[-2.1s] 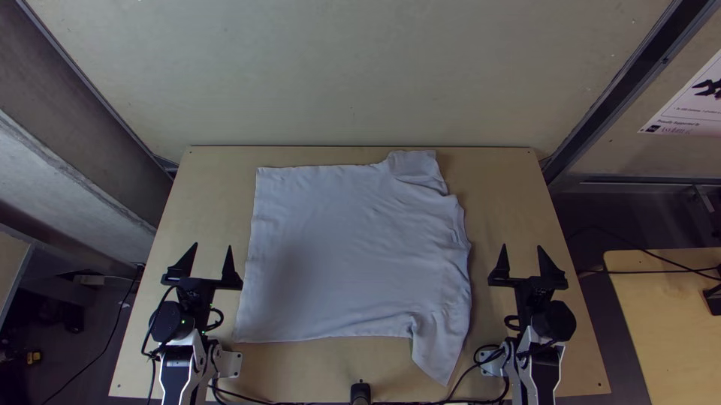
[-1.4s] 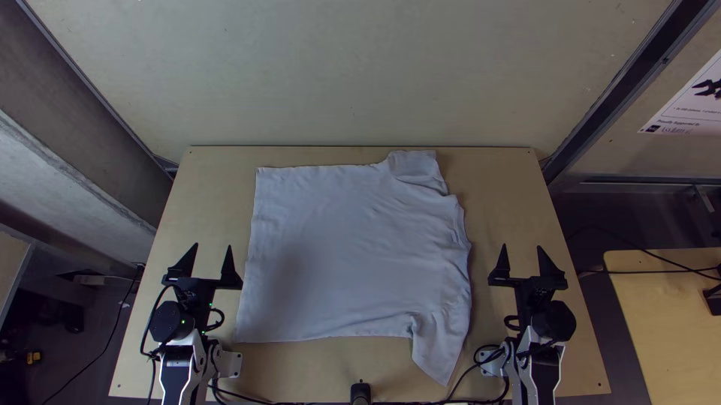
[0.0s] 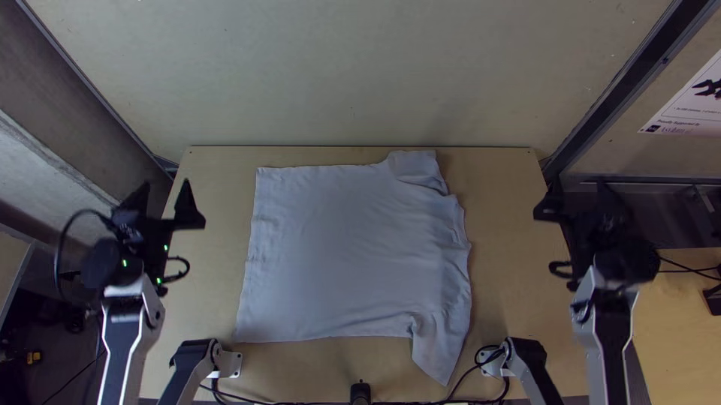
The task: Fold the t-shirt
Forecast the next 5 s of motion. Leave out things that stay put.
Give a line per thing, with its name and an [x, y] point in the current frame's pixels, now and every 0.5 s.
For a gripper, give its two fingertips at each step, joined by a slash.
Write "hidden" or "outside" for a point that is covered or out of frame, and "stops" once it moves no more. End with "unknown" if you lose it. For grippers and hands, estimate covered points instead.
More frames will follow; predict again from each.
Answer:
robot's left gripper: [152, 176]/[196, 174] [160, 128]/[200, 125] [209, 139]/[240, 132] [236, 162]/[263, 158] [238, 170]/[265, 167] [244, 173]/[271, 171] [246, 173]/[273, 171] [245, 174]/[272, 172] [249, 161]/[276, 156] [254, 146]/[258, 145] [255, 155]/[255, 155]
robot's right gripper: [551, 167]/[598, 172] [517, 114]/[558, 115] [482, 112]/[517, 113] [467, 124]/[497, 128] [457, 123]/[486, 129] [447, 135]/[475, 141] [427, 156]/[452, 162] [419, 154]/[443, 160] [431, 142]/[454, 150] [435, 127]/[457, 135] [439, 124]/[464, 134]

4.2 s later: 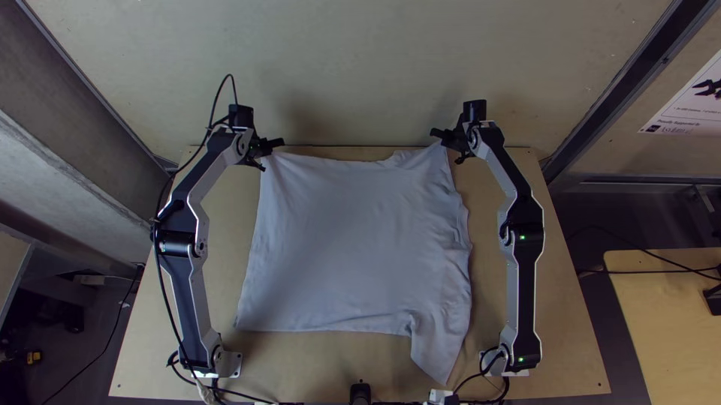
robot's left gripper: [249, 152]/[275, 145] [252, 149]/[252, 149] [254, 159]/[254, 159] [247, 166]/[247, 166] [249, 193]/[254, 192] [242, 206]/[269, 200] [234, 204]/[264, 201] [221, 257]/[254, 261] [214, 299]/[246, 308] [216, 307]/[247, 318] [225, 309]/[254, 321]
robot's right gripper: [432, 135]/[455, 143] [435, 126]/[459, 134] [441, 128]/[467, 138] [441, 160]/[467, 168] [445, 191]/[472, 198] [448, 215]/[474, 222] [465, 208]/[494, 216] [475, 228]/[507, 236] [470, 248]/[503, 253] [466, 252]/[499, 256] [461, 274]/[494, 277]

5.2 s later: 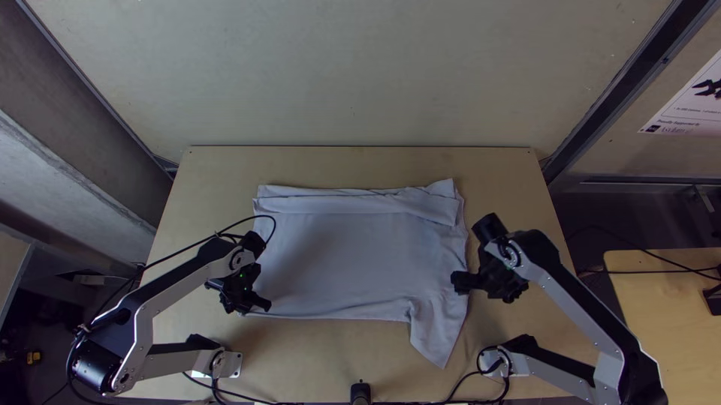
light grey t-shirt: [358, 259] [359, 257] [359, 256] [359, 254] [361, 238] [362, 227] [361, 220] stops
robot's left gripper: [226, 306]/[256, 318] [226, 304]/[256, 315] [226, 303]/[256, 314] [224, 290]/[255, 298] [219, 275]/[251, 279] [229, 235]/[255, 238] [246, 207]/[251, 207] [238, 198]/[266, 202] [235, 195]/[262, 190] [230, 209]/[249, 197] [244, 218]/[260, 207]
robot's right gripper: [455, 293]/[489, 295] [447, 322]/[480, 325] [439, 326]/[472, 328] [444, 303]/[476, 307] [458, 270]/[489, 276] [453, 240]/[484, 246] [449, 208]/[477, 215] [444, 198]/[471, 205] [466, 183]/[496, 189] [484, 158]/[519, 166] [493, 168]/[528, 177]

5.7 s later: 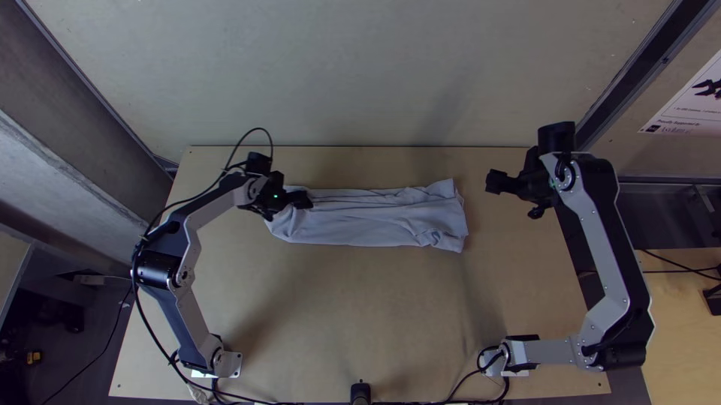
light grey t-shirt: [367, 216] [326, 215] [284, 214] [277, 213] [296, 213] [306, 213] [310, 213] stops
robot's left gripper: [291, 211]/[313, 208] [276, 211]/[303, 210] [197, 204]/[228, 205] [193, 189]/[225, 201] [250, 178]/[278, 195] [298, 186]/[322, 204] [360, 189]/[387, 187] [343, 176]/[372, 179] [226, 110]/[267, 115] [125, 145]/[178, 146] [133, 223]/[183, 222]
robot's right gripper: [486, 186]/[520, 194] [478, 194]/[511, 203] [470, 197]/[502, 206] [471, 203]/[502, 212] [478, 209]/[510, 220] [482, 215]/[513, 227] [470, 227]/[501, 237] [484, 191]/[516, 198] [538, 123]/[582, 128] [591, 150]/[649, 153] [567, 222]/[623, 223]

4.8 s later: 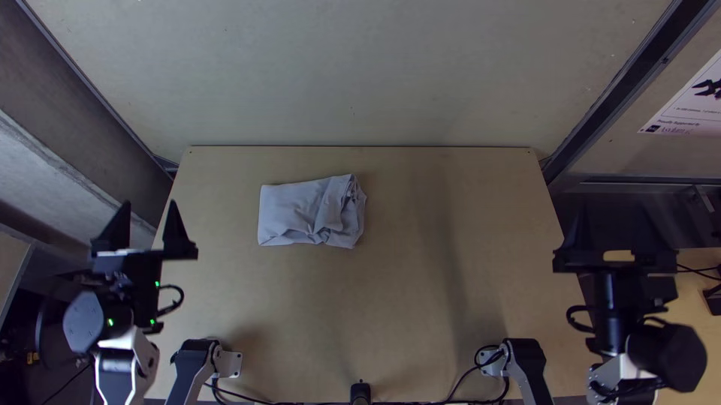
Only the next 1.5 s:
robot's left gripper: [127, 195]/[179, 194] [152, 230]/[198, 228] [192, 244]/[230, 246] [193, 244]/[230, 247]
robot's right gripper: [580, 195]/[638, 197] [536, 231]/[587, 230] [485, 244]/[522, 240] [485, 246]/[521, 243]

